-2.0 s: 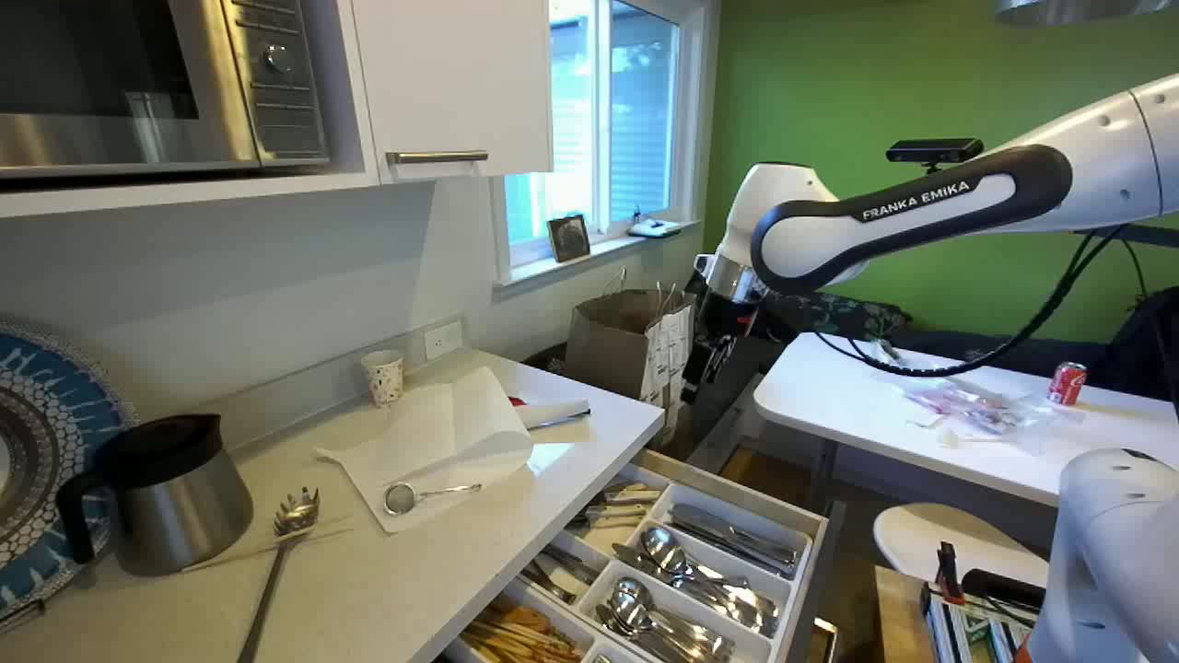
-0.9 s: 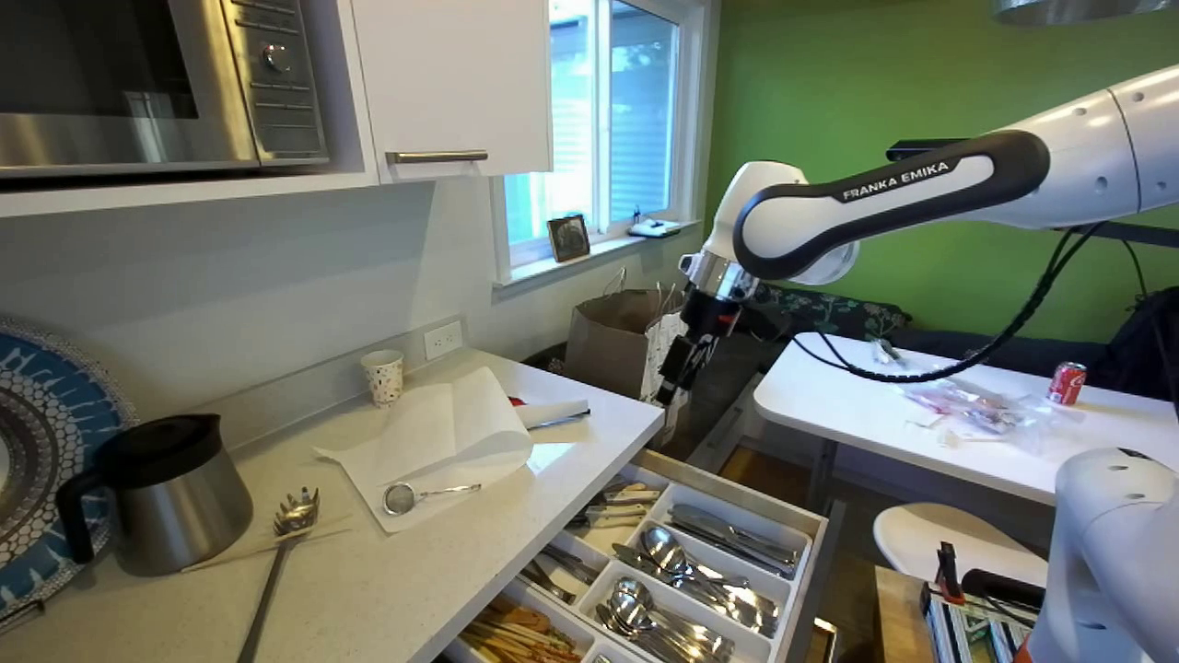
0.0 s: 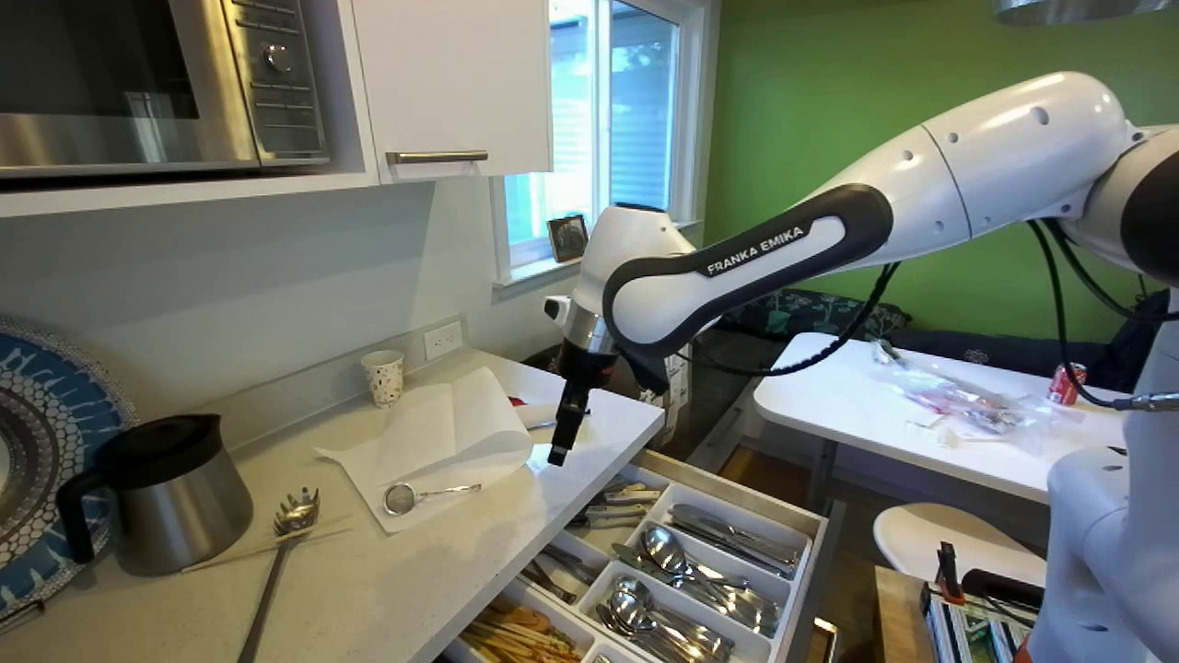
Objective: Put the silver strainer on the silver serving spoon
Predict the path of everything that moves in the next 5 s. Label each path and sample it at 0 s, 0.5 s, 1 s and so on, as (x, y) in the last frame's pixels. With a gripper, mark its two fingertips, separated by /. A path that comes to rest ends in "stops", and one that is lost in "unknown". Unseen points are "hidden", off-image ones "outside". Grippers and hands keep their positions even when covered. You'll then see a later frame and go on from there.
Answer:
silver strainer: (427, 495) (427, 495) (427, 495) (427, 495) (427, 495) (427, 495) (427, 495) (427, 495) (425, 491) (416, 480) (401, 471)
gripper: (565, 427)/(557, 461) (545, 430)/(542, 467) (531, 426)/(528, 466) (504, 454)/(504, 497) (477, 456)/(478, 500) (458, 460)/(458, 504) (447, 479)/(447, 497) (447, 480)/(446, 503) (444, 491)/(444, 493) (435, 477)/(435, 479) (416, 475)/(416, 476)

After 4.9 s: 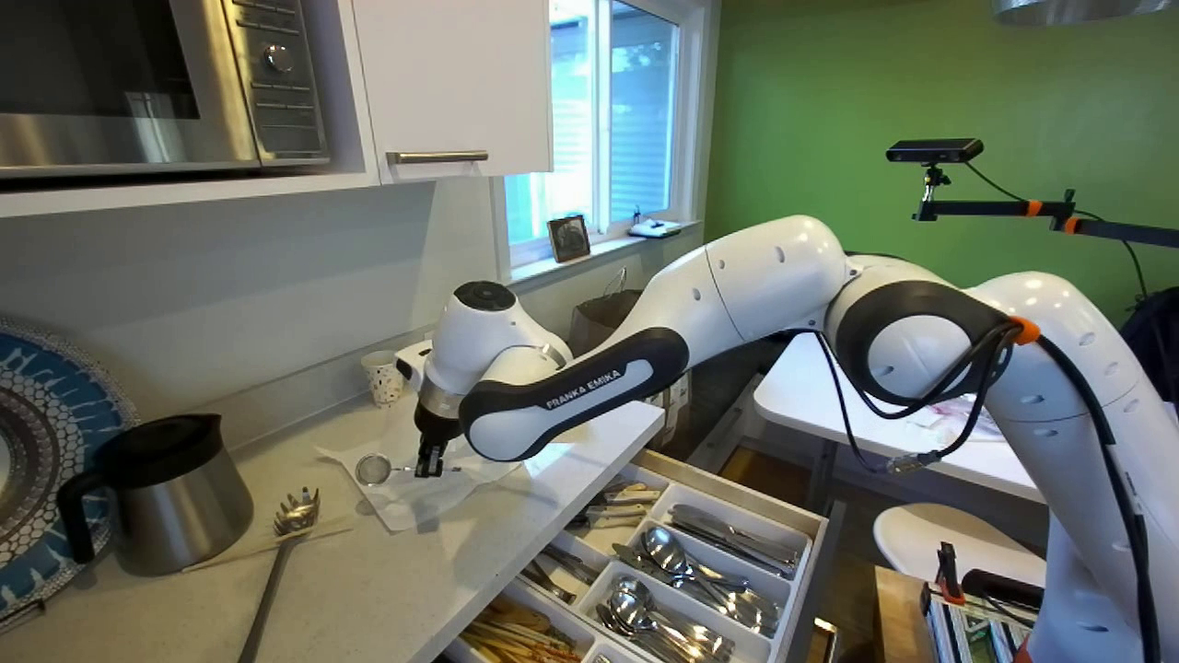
silver strainer: (403, 470) (394, 473) (394, 473) (390, 463) (386, 455) (366, 472) (349, 485) (341, 489) (336, 492) (338, 502) (339, 505)
gripper: (422, 472)/(421, 473) (413, 476)/(413, 477) (413, 476)/(413, 477) (410, 463)/(410, 465) (406, 451)/(406, 452) (385, 464)/(386, 466) (368, 482)/(368, 483) (361, 486)/(361, 487) (355, 490)/(355, 491) (356, 476)/(357, 502) (348, 456)/(348, 510)

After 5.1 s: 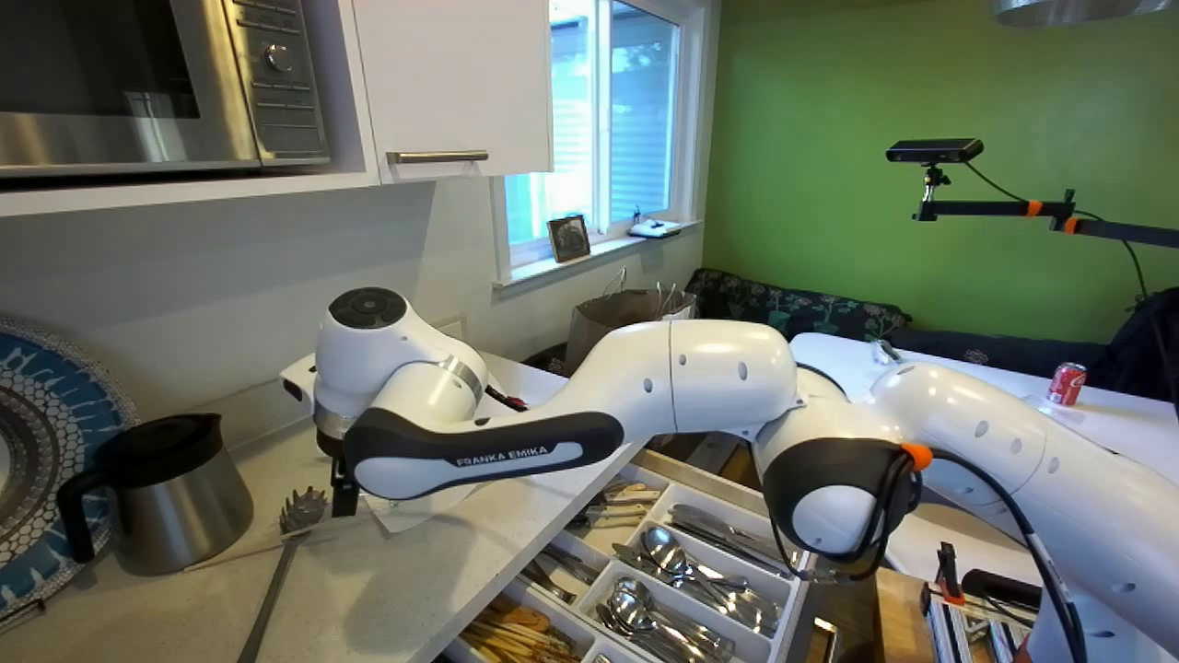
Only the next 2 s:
gripper: (345, 453)/(343, 508) (388, 437)/(380, 484) (400, 424)/(378, 466) (440, 442)/(407, 483) (439, 440)/(407, 480)

